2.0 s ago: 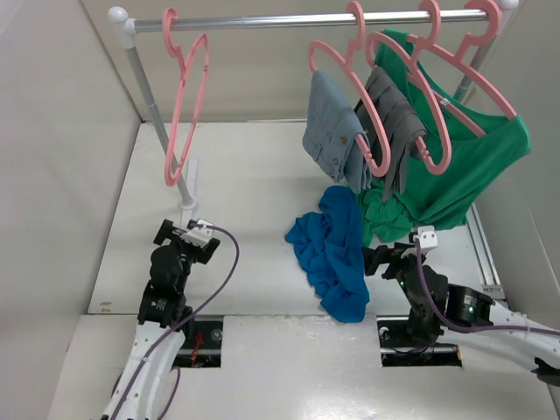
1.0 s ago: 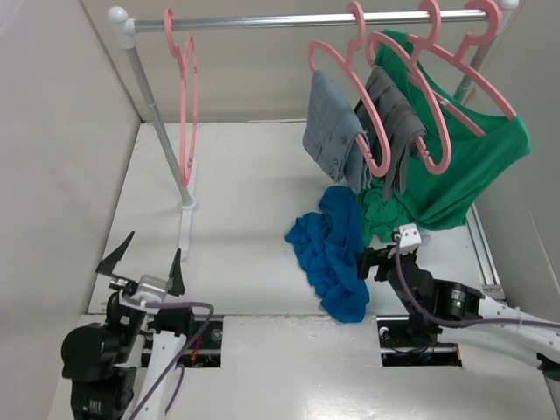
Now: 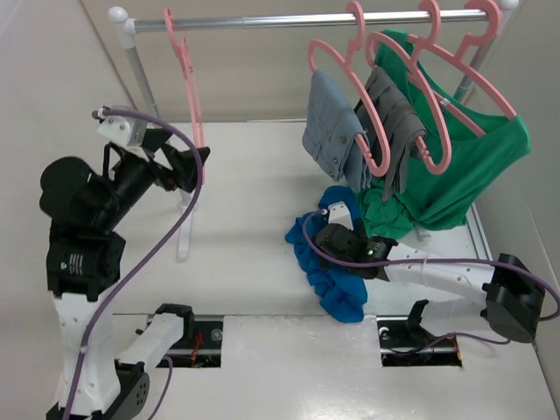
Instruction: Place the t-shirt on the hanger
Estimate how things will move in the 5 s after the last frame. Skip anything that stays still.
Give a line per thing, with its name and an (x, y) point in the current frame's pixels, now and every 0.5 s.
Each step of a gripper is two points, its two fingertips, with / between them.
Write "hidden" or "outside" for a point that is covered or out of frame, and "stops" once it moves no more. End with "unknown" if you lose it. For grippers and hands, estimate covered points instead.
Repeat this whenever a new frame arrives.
pink plastic hanger: (192, 94) (192, 93) (185, 81) (200, 91) (194, 71) (192, 103) (204, 148) (210, 158) (215, 162) (195, 154) (215, 185)
robot's left gripper: (173, 129)/(208, 146) (170, 113)/(207, 124) (186, 119)/(199, 123) (176, 127)/(179, 128) (170, 115)/(173, 116) (167, 154)/(170, 155) (175, 191)/(178, 192) (180, 198)/(182, 200) (185, 199)/(187, 200) (193, 207)/(195, 210) (191, 205)/(220, 237)
robot's right gripper: (324, 255)/(353, 245) (321, 250)/(349, 238) (320, 248)/(347, 234) (319, 248)/(346, 234) (319, 247)/(347, 233) (314, 242)/(341, 225) (272, 211)/(300, 193) (194, 187)/(222, 179) (179, 184)/(208, 183) (186, 188)/(186, 188) (217, 203)/(218, 203)

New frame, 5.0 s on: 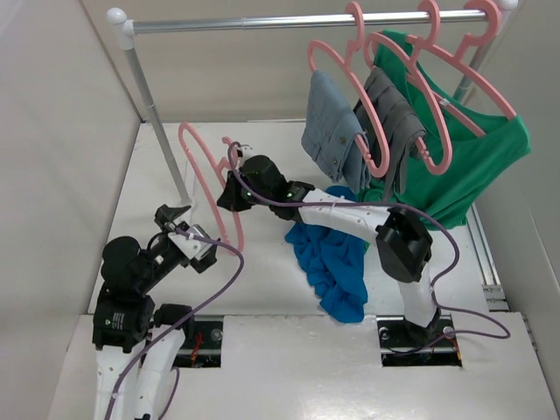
pink plastic hanger: (214, 185) (240, 184) (285, 185) (312, 178) (318, 176) (320, 178) (309, 185) (312, 190) (321, 197) (324, 224) (324, 230)
blue t-shirt: (333, 252) (333, 252) (333, 252) (333, 252) (334, 254) (314, 248) (263, 234) (262, 234) (260, 234) (250, 235) (251, 238)
robot's left gripper: (191, 205)/(220, 237) (198, 211)/(216, 225) (215, 206)/(228, 229) (280, 213)/(286, 242) (296, 226)/(297, 236) (252, 212)/(252, 214) (208, 186)/(220, 215) (264, 208)/(276, 228) (270, 217)/(271, 218) (247, 221)/(248, 224) (239, 246)/(237, 265)
robot's right gripper: (217, 203)/(218, 203) (254, 203)/(255, 202) (314, 197)/(315, 196) (322, 192)/(323, 191) (326, 189)/(327, 189) (329, 192)/(330, 191) (317, 199)/(318, 198) (322, 204)/(323, 203) (331, 208)/(332, 207) (333, 234)/(334, 233) (339, 241)/(340, 240)

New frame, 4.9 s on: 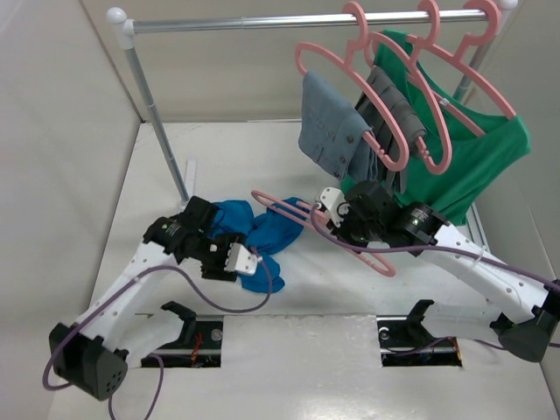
pink plastic hanger: (323, 230) (329, 228) (334, 231) (330, 240) (315, 243) (311, 245) (311, 245) (311, 246) (310, 246) (308, 237) (298, 235)
blue t-shirt: (250, 238) (253, 240) (251, 239) (247, 237) (247, 237) (247, 237) (247, 237) (247, 237) (247, 237) (244, 234) (238, 234)
robot's left gripper: (236, 254)/(231, 274) (254, 230)/(260, 242) (255, 227)/(255, 229) (244, 212)/(245, 213) (252, 210)/(255, 215) (248, 216)/(252, 224) (242, 227)/(244, 229) (240, 219)/(246, 228) (235, 230)/(236, 231) (249, 221)/(249, 222) (265, 212)/(265, 214)
robot's right gripper: (339, 241)/(339, 240) (344, 238)/(345, 236) (346, 239)/(347, 238) (345, 256)/(345, 255) (332, 259)/(333, 257) (326, 249)/(327, 247) (326, 250)/(326, 248) (326, 250)/(326, 248) (325, 250)/(326, 248) (325, 242)/(325, 240) (327, 227)/(327, 225)

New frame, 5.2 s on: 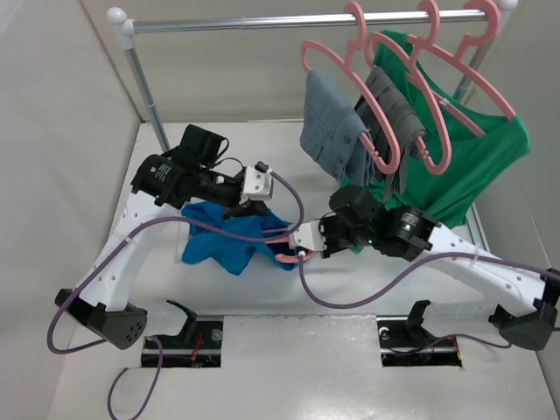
pink plastic hanger: (292, 236) (286, 235) (285, 236) (285, 236) (281, 240) (277, 245) (262, 236) (260, 236) (261, 237) (261, 237) (267, 233)
blue t-shirt: (235, 235) (238, 240) (241, 241) (243, 241) (246, 240) (245, 241) (240, 244) stops
robot's left gripper: (269, 212)/(269, 215) (273, 218)/(270, 238) (256, 187)/(256, 231) (261, 231)/(257, 263) (251, 235)/(252, 247) (247, 239)/(249, 250) (245, 238)/(246, 241) (243, 243)/(244, 246) (244, 244)/(245, 246) (245, 243)/(245, 246) (243, 237)/(244, 239)
robot's right gripper: (317, 233)/(317, 232) (304, 235)/(304, 233) (304, 238)/(304, 237) (303, 235)/(303, 233) (295, 237)/(300, 214) (320, 223)/(347, 200) (311, 246)/(337, 230) (296, 251)/(317, 226) (286, 246)/(291, 213) (287, 237)/(286, 216) (289, 238)/(289, 236)

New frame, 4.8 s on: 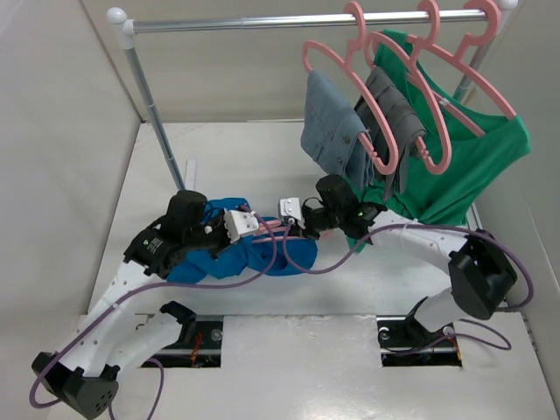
pink plastic hanger: (263, 233) (273, 232) (281, 234) (285, 233) (282, 234) (279, 240) (273, 236) (266, 228) (263, 222) stops
robot's left gripper: (241, 237)/(242, 240) (247, 231)/(248, 233) (251, 224)/(252, 234) (251, 215)/(249, 255) (246, 231)/(247, 242) (241, 227)/(244, 239) (238, 230)/(243, 241) (230, 220)/(237, 230) stops
robot's right gripper: (283, 234)/(283, 233) (294, 238)/(294, 236) (301, 238)/(301, 236) (305, 238)/(305, 237) (305, 239)/(305, 237) (319, 219)/(337, 194) (317, 246)/(337, 235) (318, 247)/(338, 244) (297, 249)/(316, 249) (288, 247)/(300, 247) (301, 252)/(301, 252)

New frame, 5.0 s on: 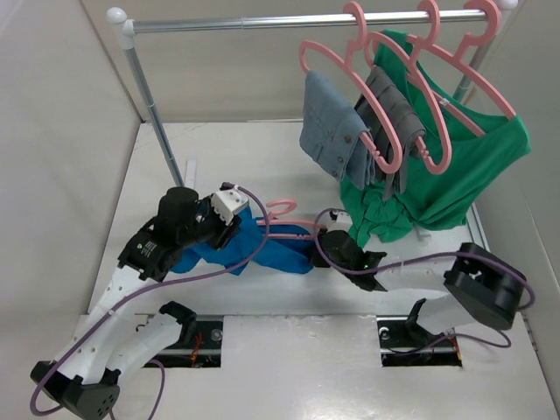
pink plastic hanger: (263, 225) (263, 236) (266, 230) (270, 239) (270, 243) (271, 241) (278, 237) (298, 229) (295, 216) (250, 187) (221, 154)
blue t-shirt: (240, 239) (242, 237) (243, 236) (254, 239) (257, 240) (256, 240) (262, 240) (280, 243) (283, 236) (254, 216) (221, 176)
robot's left gripper: (231, 219)/(238, 228) (231, 229)/(237, 240) (230, 231)/(235, 241) (242, 230)/(246, 241) (244, 229)/(248, 240) (248, 228)/(251, 239) (246, 215)/(250, 227) (218, 193)/(222, 202) (208, 178)/(227, 213) (206, 208)/(223, 229) (203, 200)/(231, 232)
robot's right gripper: (305, 250)/(305, 250) (326, 248)/(326, 248) (332, 225)/(332, 225) (300, 232)/(304, 225) (304, 256)/(311, 228) (291, 259)/(293, 247) (304, 244)/(304, 242) (330, 240)/(330, 238) (324, 238)/(325, 236) (273, 201)/(275, 200) (226, 175)/(228, 174)

